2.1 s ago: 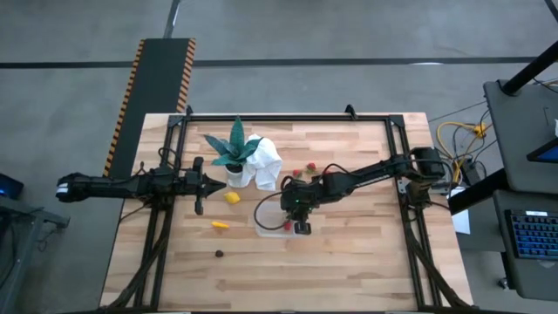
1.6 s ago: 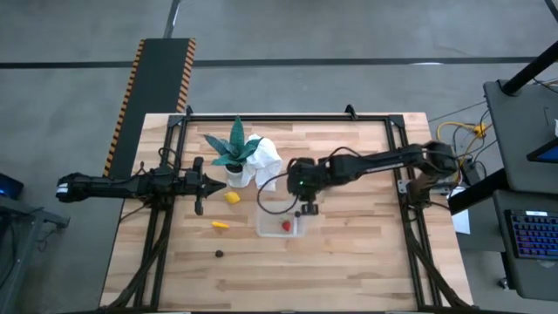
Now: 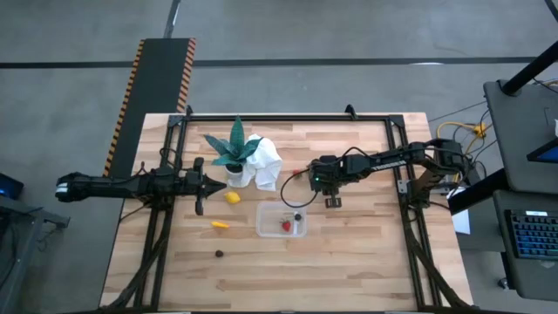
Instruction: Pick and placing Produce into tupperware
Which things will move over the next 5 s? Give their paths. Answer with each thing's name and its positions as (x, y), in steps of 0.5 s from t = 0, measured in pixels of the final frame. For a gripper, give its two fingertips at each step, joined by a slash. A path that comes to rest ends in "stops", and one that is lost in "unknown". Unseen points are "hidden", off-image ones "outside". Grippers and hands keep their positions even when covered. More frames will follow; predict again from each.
red strawberry: hidden hidden hidden hidden hidden (295, 217) (295, 220) (295, 224) stops
robot's right gripper: (322, 187)/(322, 183) (323, 186)/(323, 185) (315, 185)/(315, 185) (300, 197)/(300, 197) (291, 212)/(291, 212) (290, 216)/(290, 216) (290, 218)/(290, 218) (289, 221)/(289, 220) (290, 217)/(289, 214) (309, 184)/(309, 181) (320, 183)/(319, 179)

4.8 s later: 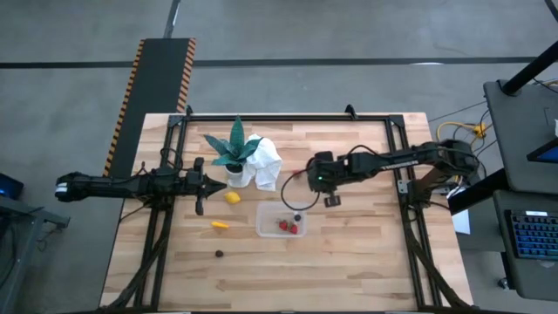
robot's right gripper: (317, 183)/(317, 180) (321, 181)/(320, 176) (321, 181)/(320, 176) (320, 179)/(320, 175) (321, 182)/(320, 177) (323, 181)/(322, 178) (324, 179)/(324, 176) (324, 176)/(324, 176) (320, 169)/(320, 169) (330, 177)/(330, 170) (333, 182)/(332, 176)

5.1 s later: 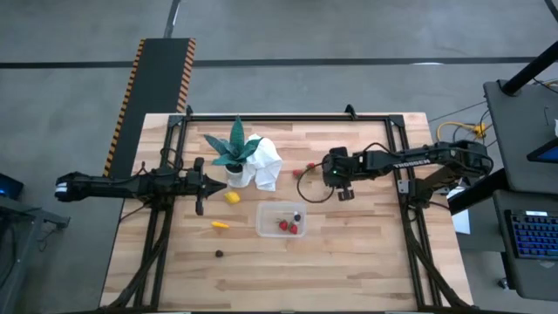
robot's right gripper: (331, 179)/(330, 173) (328, 175)/(327, 169) (329, 174)/(328, 168) (324, 167)/(327, 159) (324, 174)/(330, 165) (326, 175)/(332, 165) (328, 173)/(332, 166) (329, 172)/(332, 167) (331, 172)/(333, 167) (322, 174)/(324, 169) (302, 200)/(302, 194)

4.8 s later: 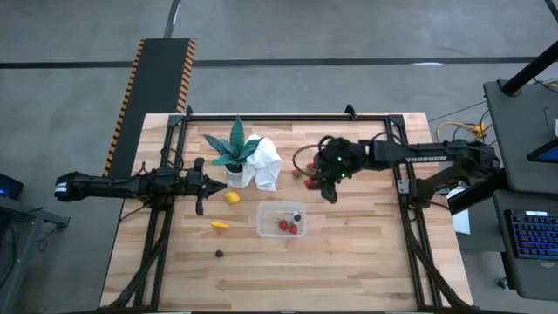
red strawberry: (310, 183) (302, 196) (294, 208) (288, 213) (282, 214) stops
robot's right gripper: (309, 187)/(309, 182) (295, 211)/(294, 205) (292, 216)/(292, 210) (292, 218)/(291, 210) (291, 212)/(291, 204) (298, 173)/(299, 166) (303, 178)/(303, 171) (302, 182)/(302, 176) stops

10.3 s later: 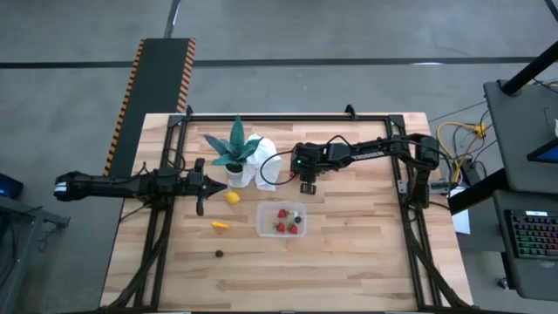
red strawberry: (294, 174) (292, 175) (291, 175) (288, 178) (285, 195) (288, 208) stops
robot's right gripper: (300, 175)/(301, 171) (303, 174)/(303, 174) (302, 173)/(302, 173) (296, 174)/(296, 174) (289, 196)/(289, 196) (297, 206)/(297, 206) (296, 207)/(296, 207) stops

